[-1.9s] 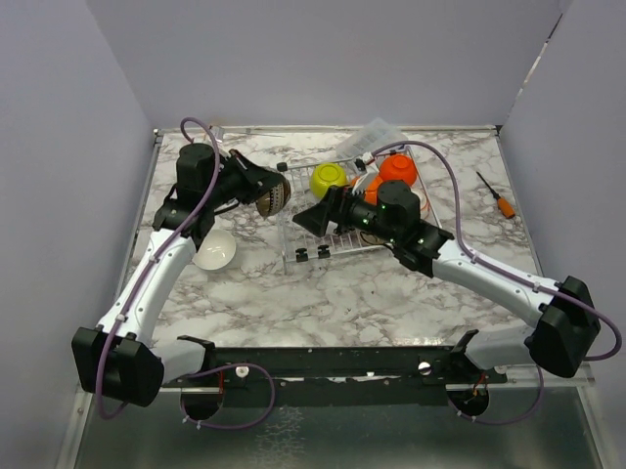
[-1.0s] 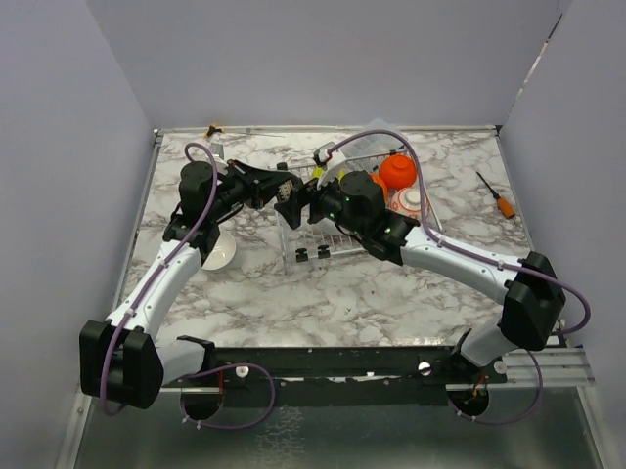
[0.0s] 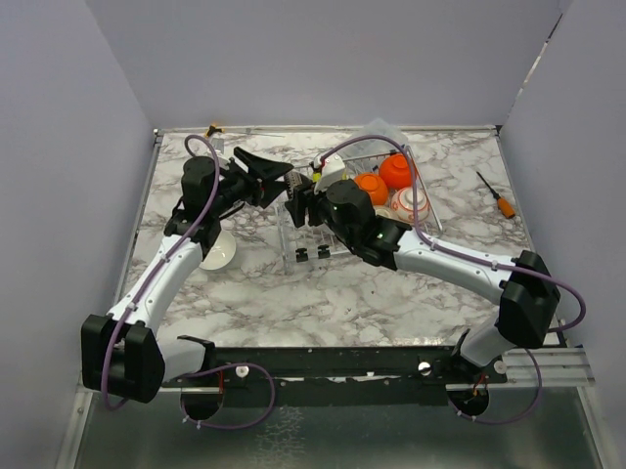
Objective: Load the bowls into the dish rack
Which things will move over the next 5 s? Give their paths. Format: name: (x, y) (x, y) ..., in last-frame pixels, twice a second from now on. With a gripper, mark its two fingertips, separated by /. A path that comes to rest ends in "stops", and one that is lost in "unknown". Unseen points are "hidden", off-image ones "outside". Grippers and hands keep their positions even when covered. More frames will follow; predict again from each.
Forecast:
dark patterned bowl: (297, 190) hidden hidden hidden hidden hidden hidden hidden (298, 227) (299, 231) (300, 234)
robot's left gripper: (289, 182)/(292, 166) (257, 196)/(277, 175) (206, 208)/(239, 194) (207, 218)/(241, 205) (208, 220)/(242, 207) (208, 220)/(242, 208) (209, 221)/(243, 209) (210, 222)/(244, 210) (210, 235)/(242, 221) (199, 264)/(228, 243) (197, 277)/(222, 253)
robot's right gripper: (289, 201)/(311, 191) (294, 204)/(316, 195) (285, 204)/(302, 188) (286, 209)/(298, 189) (290, 213)/(299, 193) (297, 219)/(303, 198) (296, 229)/(303, 203) (295, 240)/(304, 214) (289, 202)/(307, 189) (286, 209)/(301, 202) (287, 223)/(301, 218)

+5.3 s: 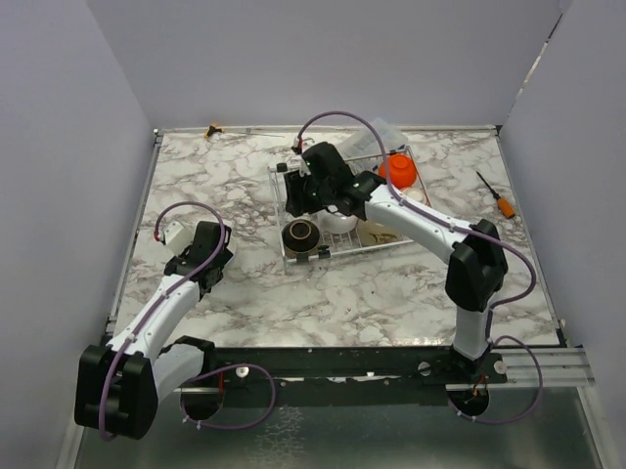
plain white bowl: (216, 249) (227, 250) (234, 212) (250, 194) (268, 192) (287, 191) (290, 192) (290, 194) (300, 182) (307, 175) (307, 184)
robot's left gripper: (200, 274)/(219, 254) (209, 266)/(209, 266) (206, 227)/(207, 227) (257, 201)/(257, 201) (273, 198)/(273, 198) (280, 201)/(280, 201) (281, 204)/(281, 204) (280, 206)/(283, 203) (246, 209)/(269, 189) (214, 215)/(243, 197) (208, 221)/(239, 204)
robot's right gripper: (287, 209)/(303, 203) (297, 213)/(313, 208) (297, 223)/(321, 216) (298, 206)/(315, 205) (300, 201)/(316, 205) (295, 198)/(314, 201) (291, 196)/(309, 199) (293, 198)/(309, 202) (307, 189)/(328, 192) (295, 180)/(318, 171) (291, 192)/(311, 176)

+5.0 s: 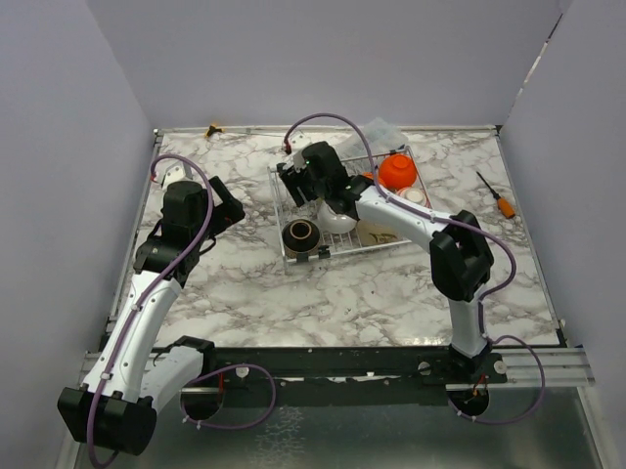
plain white bowl: (307, 184) hidden hidden hidden hidden hidden hidden hidden (295, 193) stops
robot's right gripper: (292, 190)/(312, 175) (292, 194)/(306, 173) (292, 198)/(304, 173) (288, 206)/(303, 177) (287, 209)/(301, 182) (291, 205)/(302, 184) (292, 197)/(300, 181) (295, 203)/(307, 179) (273, 176)/(300, 159) (278, 179)/(303, 169) (280, 186)/(299, 175)

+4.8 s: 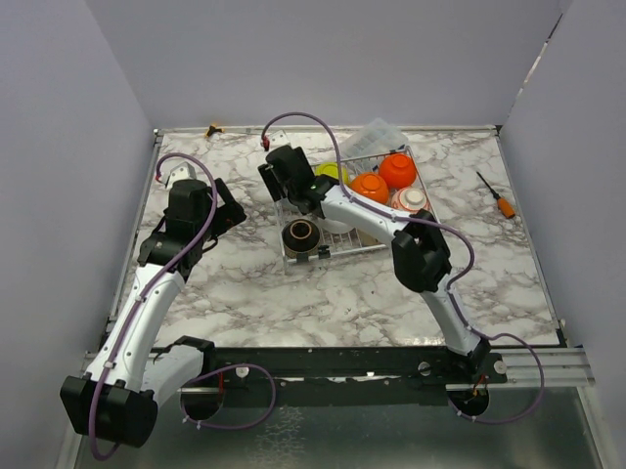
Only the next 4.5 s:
robot's left gripper: (210, 224)/(241, 207) (210, 225)/(241, 208) (210, 225)/(241, 208) (210, 225)/(241, 208) (210, 225)/(241, 208) (209, 224)/(240, 207) (208, 224)/(240, 207) (208, 224)/(240, 207) (209, 224)/(241, 208) (196, 211)/(232, 200)
robot's right gripper: (280, 185)/(301, 173) (281, 188)/(297, 176) (280, 192)/(294, 179) (280, 192)/(293, 180) (277, 194)/(291, 181) (274, 174)/(292, 164) (283, 195)/(295, 187) (281, 193)/(292, 186) (287, 177)/(313, 167) (381, 195)/(417, 193)

